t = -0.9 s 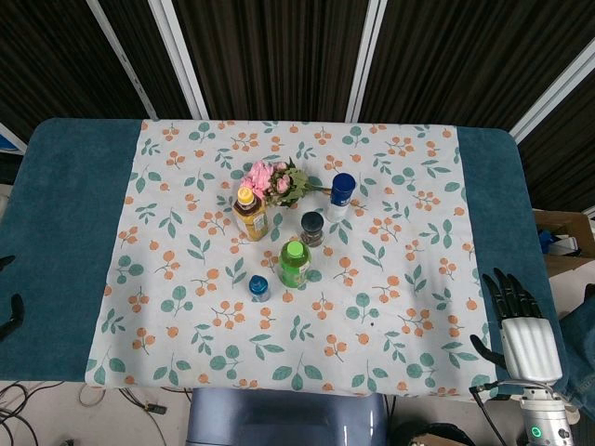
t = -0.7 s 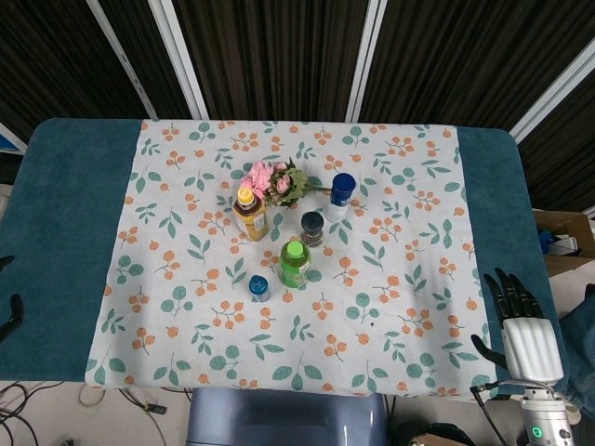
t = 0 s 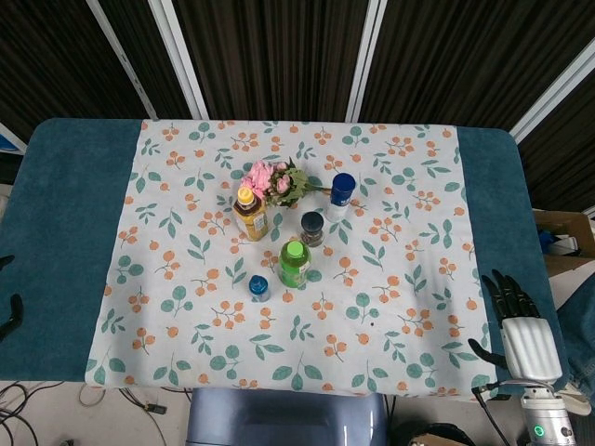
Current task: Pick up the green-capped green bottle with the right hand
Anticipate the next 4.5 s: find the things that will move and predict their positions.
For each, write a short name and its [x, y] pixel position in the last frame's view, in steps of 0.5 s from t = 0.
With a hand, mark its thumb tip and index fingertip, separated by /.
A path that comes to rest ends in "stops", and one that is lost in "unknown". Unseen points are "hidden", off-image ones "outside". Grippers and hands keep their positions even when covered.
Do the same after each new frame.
green bottle with green cap: [294, 265] [294, 265] [294, 265] [294, 265] [294, 265] [293, 265] [292, 264] [294, 264] [311, 257] [329, 246]
right robot hand: [470, 340]/[482, 276] [435, 341]/[447, 270] [372, 316]/[375, 247] [340, 304]/[339, 243] [315, 295]/[311, 240] [301, 291]/[298, 241] [290, 286]/[288, 242] [288, 279]/[288, 241] [303, 267]/[305, 234] [320, 257]/[324, 223]

